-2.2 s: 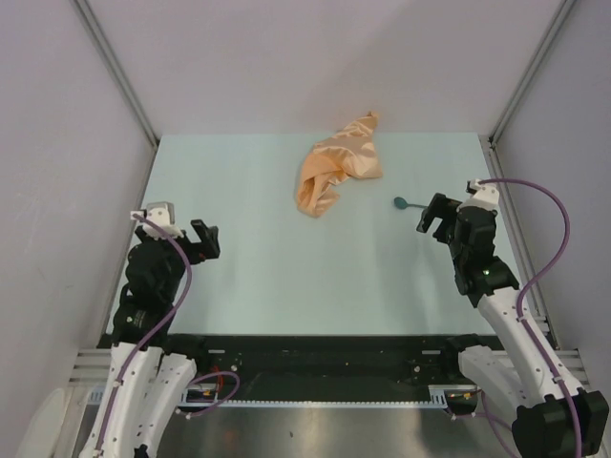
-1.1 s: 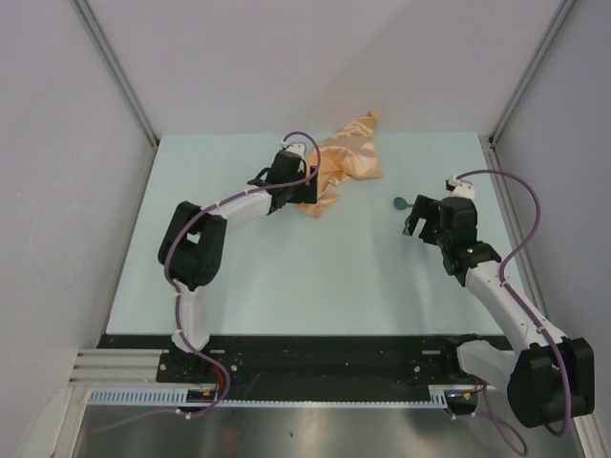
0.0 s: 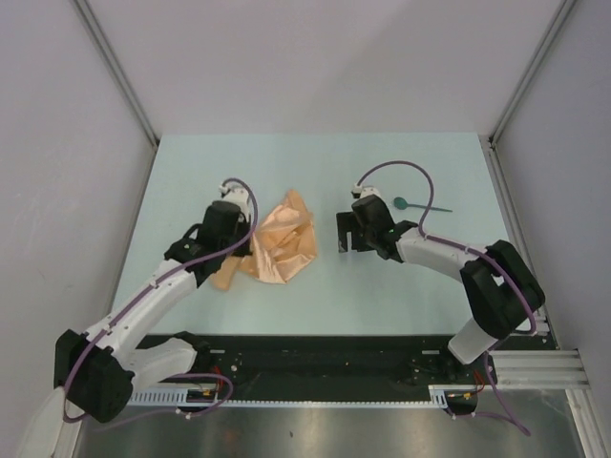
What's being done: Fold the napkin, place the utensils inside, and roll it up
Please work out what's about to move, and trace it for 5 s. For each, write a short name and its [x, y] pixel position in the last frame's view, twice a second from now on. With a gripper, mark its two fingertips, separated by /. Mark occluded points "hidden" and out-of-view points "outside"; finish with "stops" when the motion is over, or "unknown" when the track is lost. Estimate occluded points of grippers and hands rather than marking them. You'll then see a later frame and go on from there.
peach satin napkin: [270, 244] [272, 244] [272, 244] [268, 185] [267, 150] [270, 188] [268, 208] [256, 198] [256, 198] [256, 198] [260, 207]
robot's left gripper: [247, 239]/[248, 239] [232, 252]/[232, 252] [231, 252]/[232, 252] [203, 173]/[203, 173] [134, 104]/[134, 104] [206, 112]/[206, 112] [219, 168]/[246, 169] [226, 212]/[253, 205] [198, 209]/[229, 202] [187, 212]/[221, 206] [182, 217]/[215, 210]
robot's right gripper: [339, 243]/[366, 240] [297, 257]/[320, 249] [287, 253]/[291, 251] [315, 142]/[315, 142] [375, 108]/[375, 108] [361, 110]/[361, 110] [340, 178]/[357, 175] [317, 208]/[336, 203] [316, 250]/[332, 244] [316, 260]/[330, 256] [320, 259]/[320, 259]

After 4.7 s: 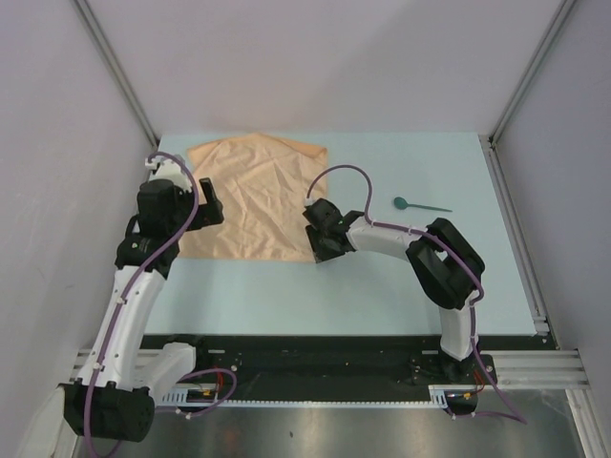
peach satin napkin: [256, 198] [262, 211] [276, 228] [286, 239] stops
robot's left gripper: [185, 210]/[219, 204] [181, 217]/[215, 210] [181, 217]/[214, 210] [183, 219]/[216, 213] [186, 223]/[218, 217] [187, 224]/[219, 218] [204, 223]/[236, 221] [329, 292]/[347, 305] [360, 304]/[374, 315] [370, 312]/[378, 318] [367, 312]/[374, 317]
robot's right gripper: [318, 260]/[327, 257] [323, 261]/[323, 261] [365, 312]/[371, 310] [340, 214]/[362, 213] [349, 199]/[366, 202] [343, 183]/[358, 188] [359, 150]/[374, 156] [423, 173]/[443, 183] [441, 193]/[462, 205] stops

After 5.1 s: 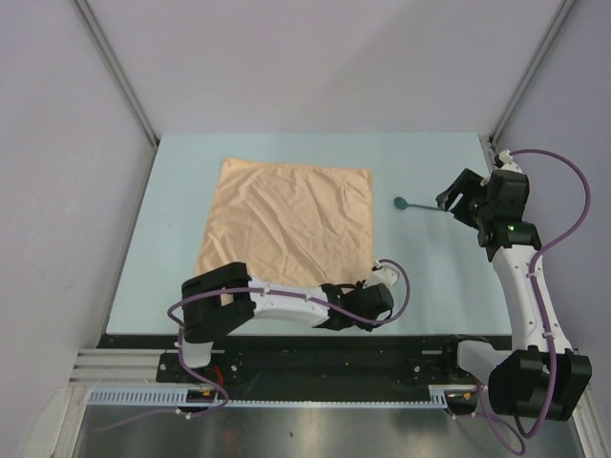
peach satin napkin: [287, 238] [287, 238] [282, 232] [274, 223] [266, 216] [266, 216] [266, 216] [266, 216] [266, 216] [274, 213] [301, 206]
robot's left gripper: [366, 312]/[373, 316] [369, 313]/[369, 313] [335, 253]/[335, 253] [267, 199]/[267, 199] [243, 168]/[243, 168] [245, 170]/[255, 171] [236, 197]/[249, 196] [225, 215]/[246, 211] [220, 251]/[242, 243] [220, 237]/[244, 229] [256, 192]/[275, 188]
robot's right gripper: [439, 197]/[459, 209] [439, 199]/[460, 210] [439, 200]/[460, 211] [437, 203]/[458, 214] [434, 204]/[455, 215] [432, 203]/[453, 214] [415, 204]/[436, 214] [363, 196]/[377, 201] [357, 190]/[364, 194] [368, 190]/[368, 190] [400, 188]/[406, 194]

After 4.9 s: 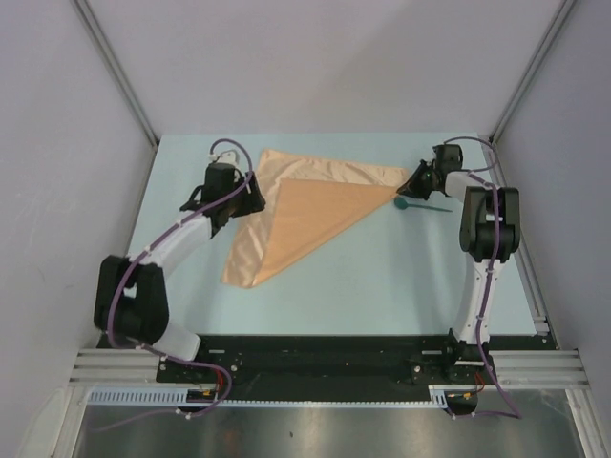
robot's left gripper: [243, 205]/[264, 201] [280, 173]/[293, 172] [283, 182]/[294, 181] [285, 179]/[294, 179] [286, 178]/[292, 177] [287, 178]/[287, 178] [287, 179]/[287, 179] [278, 162]/[278, 162] [277, 157]/[277, 157] [272, 146]/[272, 146] [270, 143]/[270, 143]
robot's right gripper: [398, 192]/[398, 192] [404, 177]/[417, 184] [410, 178]/[426, 184] [408, 185]/[425, 191] [408, 186]/[425, 192] [408, 187]/[425, 193] [410, 188]/[427, 195] [410, 190]/[428, 197] [408, 191]/[426, 198] [399, 194]/[417, 199] [390, 191]/[408, 196]

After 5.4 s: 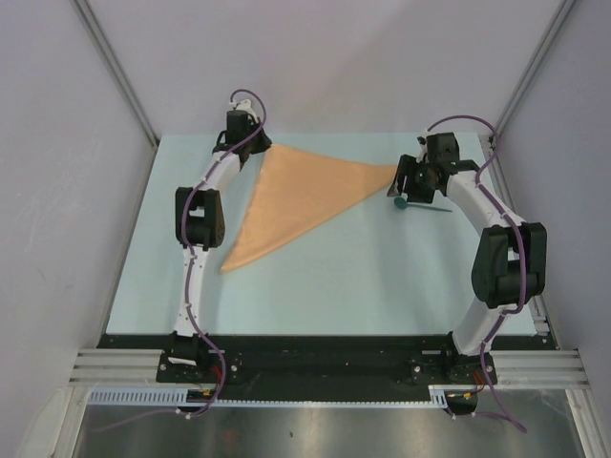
teal spoon: [421, 206] [421, 206] [421, 206] [421, 206] [421, 205] [418, 201] [387, 199] [326, 206] [315, 201] stops
robot's left gripper: [270, 142]/[270, 142] [261, 142]/[281, 137] [268, 131]/[292, 129] [251, 153]/[281, 155] [249, 173]/[279, 176] [247, 169]/[278, 172] [247, 167]/[277, 171] [244, 168]/[274, 169] stops
robot's right gripper: [388, 194]/[406, 199] [386, 193]/[404, 198] [402, 195]/[416, 204] [410, 202]/[418, 214] [413, 197]/[418, 209] [414, 198]/[415, 201] [384, 203]/[384, 203] [316, 195]/[316, 195] [310, 203]/[310, 203] [308, 201]/[311, 206] [316, 192]/[325, 201]

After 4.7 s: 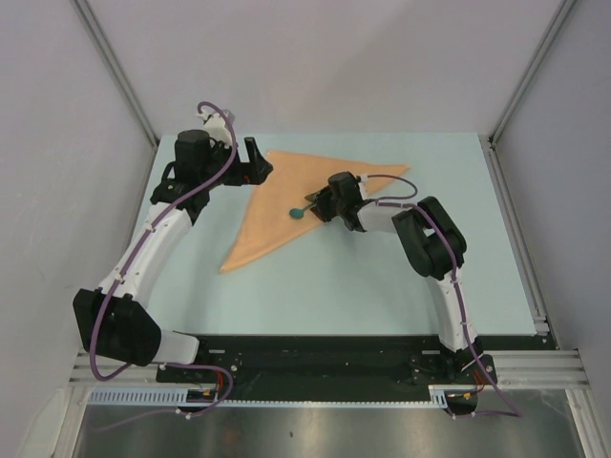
peach satin napkin: [300, 198] [300, 198] [300, 198] [300, 198] [300, 198] [300, 198] [300, 198] [300, 198] [298, 199] [292, 201] [286, 203]
robot's right gripper: [307, 198]/[312, 208] [328, 173]/[337, 181] [396, 182]/[403, 188] [404, 175]/[410, 182] [405, 168]/[410, 174] [407, 167]/[411, 172] [408, 168]/[410, 170] [409, 169]/[409, 169] [396, 166]/[396, 166] [356, 138]/[356, 138] [293, 186]/[293, 186]

